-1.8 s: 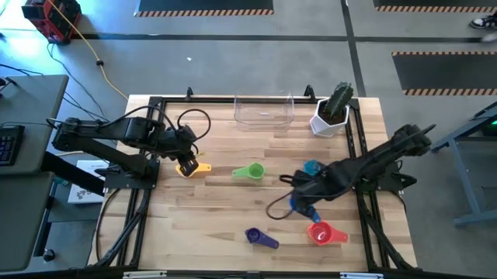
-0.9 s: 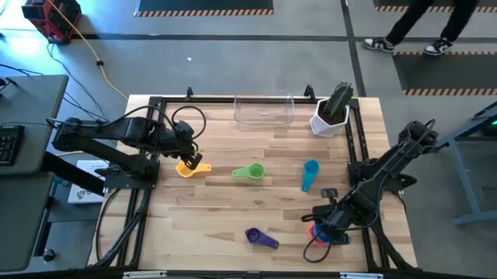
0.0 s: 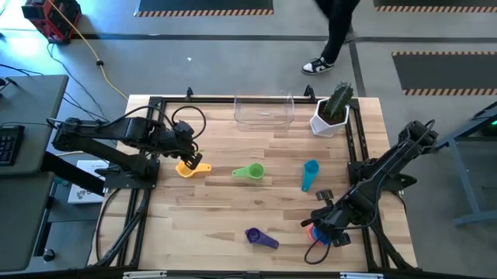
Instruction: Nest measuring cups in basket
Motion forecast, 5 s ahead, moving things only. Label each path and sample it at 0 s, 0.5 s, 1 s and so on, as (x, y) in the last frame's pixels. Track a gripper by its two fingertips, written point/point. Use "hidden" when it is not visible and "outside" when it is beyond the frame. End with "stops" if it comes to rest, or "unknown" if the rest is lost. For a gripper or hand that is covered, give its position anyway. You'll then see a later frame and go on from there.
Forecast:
yellow measuring cup: (192, 169) (192, 169) (192, 169) (192, 169) (192, 169) (192, 169) (193, 168) (193, 168) (200, 170) (226, 179) (248, 189)
robot's left gripper: (193, 150)/(196, 152) (193, 150)/(196, 152) (193, 150)/(196, 152) (189, 153)/(192, 155) (185, 163)/(190, 167) (187, 171)/(192, 174) (187, 174)/(192, 177) (188, 176)/(191, 178) (200, 182)/(200, 182) (229, 190)/(229, 191) (239, 200)/(239, 201)
robot's right gripper: (322, 224)/(322, 224) (322, 225)/(321, 223) (318, 222)/(317, 218) (300, 208)/(301, 205) (294, 201)/(295, 198) (292, 196)/(293, 193) (292, 196)/(293, 193) (292, 196)/(293, 193) (292, 196)/(293, 192) (288, 193)/(289, 189) (286, 189)/(288, 186)

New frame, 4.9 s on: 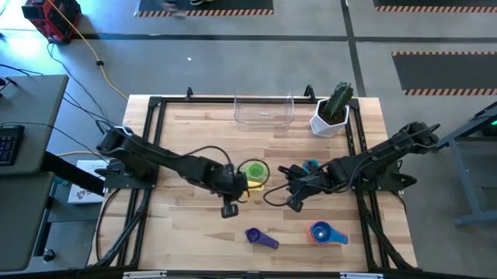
yellow measuring cup: (245, 185) (246, 196) (245, 200) (243, 203) stops
robot's left gripper: (239, 196)/(239, 197) (237, 205)/(237, 206) (235, 209)/(235, 210) (236, 207)/(235, 210) (233, 206)/(232, 210) (232, 191)/(231, 196) (217, 166)/(217, 171) (192, 144)/(195, 148) (187, 140)/(190, 145) (182, 149)/(185, 153) (186, 157)/(188, 160)
robot's right gripper: (286, 189)/(288, 186) (286, 188)/(288, 185) (286, 188)/(287, 185) (286, 188)/(287, 185) (283, 188)/(285, 185) (272, 182)/(275, 178) (257, 164)/(260, 160) (244, 157)/(246, 152) (239, 178)/(243, 174) (240, 188)/(244, 184) (242, 195)/(245, 190)

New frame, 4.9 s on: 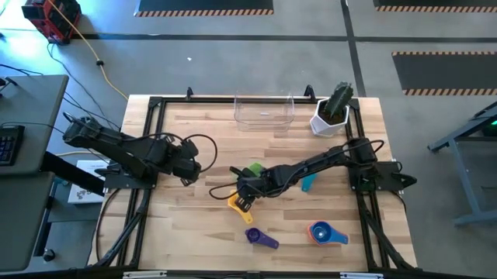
yellow measuring cup: (240, 205) (241, 205) (246, 208) (264, 209) (285, 209) (305, 209) (326, 224) (330, 234) stops
robot's left gripper: (186, 156)/(188, 160) (187, 158)/(189, 161) (186, 158)/(189, 161) (186, 158)/(189, 161) (186, 158)/(189, 162) (187, 158)/(189, 162) (187, 158)/(189, 162) (187, 158)/(189, 161) (187, 158)/(189, 161) (187, 158)/(189, 161) (198, 163)/(200, 167)
robot's right gripper: (242, 194)/(245, 189) (243, 196)/(246, 192) (245, 197)/(246, 197) (252, 197)/(252, 197) (274, 195)/(274, 195) (298, 196)/(298, 196) (321, 215)/(321, 215) (322, 225)/(322, 225) stops

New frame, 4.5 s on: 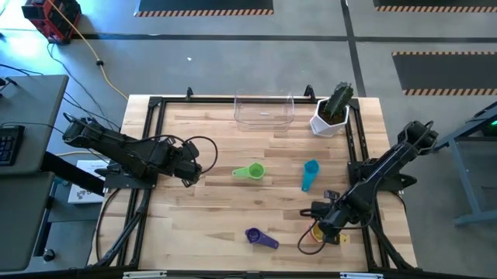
green measuring cup: (250, 171) (250, 171) (250, 171) (250, 171) (250, 171) (250, 171) (250, 171) (250, 174) (249, 178) (249, 185) (247, 196)
robot's left gripper: (187, 158)/(189, 161) (198, 163)/(200, 167) (204, 162)/(207, 166) (230, 154)/(234, 159) (243, 159)/(247, 163) (251, 161)/(254, 166) (250, 162)/(254, 167) (249, 164)/(252, 168) (251, 167)/(251, 167) (261, 186)/(261, 186) (254, 204)/(254, 204)
robot's right gripper: (321, 225)/(321, 221) (319, 227)/(320, 222) (310, 214)/(311, 210) (297, 197)/(299, 193) (289, 190)/(292, 187) (289, 187)/(291, 185) (289, 188)/(291, 185) (288, 188)/(291, 185) (288, 187)/(291, 184) (287, 179)/(290, 177) (286, 180)/(289, 178)

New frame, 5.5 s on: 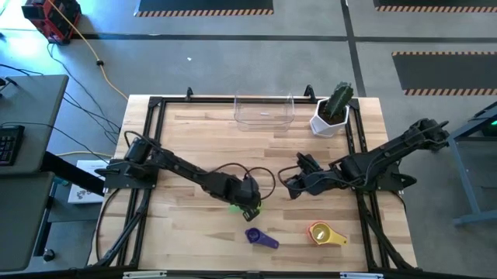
robot's left gripper: (249, 199)/(250, 200) (249, 201)/(249, 202) (249, 200)/(252, 204) (254, 194)/(257, 199) (246, 184)/(248, 189) (218, 178)/(221, 183) (201, 157)/(204, 163) (192, 141)/(196, 147) (192, 145)/(196, 150) stops
robot's right gripper: (284, 182)/(286, 180) (284, 182)/(287, 181) (285, 182)/(288, 180) (286, 182)/(288, 180) (286, 186)/(289, 184) (272, 185)/(273, 181) (261, 164)/(262, 159) (247, 175)/(250, 170) (251, 195)/(254, 190) (253, 202)/(257, 197) (254, 202)/(257, 197)

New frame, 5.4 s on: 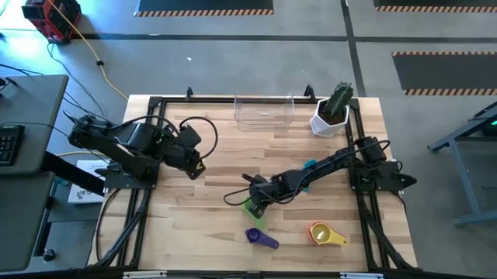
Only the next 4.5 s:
green measuring cup: (252, 212) (259, 212) (275, 208) (310, 219) (326, 235) (331, 237) (327, 235) stops
robot's right gripper: (255, 202)/(257, 199) (257, 202)/(258, 201) (270, 198)/(270, 198) (301, 207)/(301, 207) (319, 221)/(319, 221) (325, 227)/(325, 227) (322, 225)/(322, 225) stops

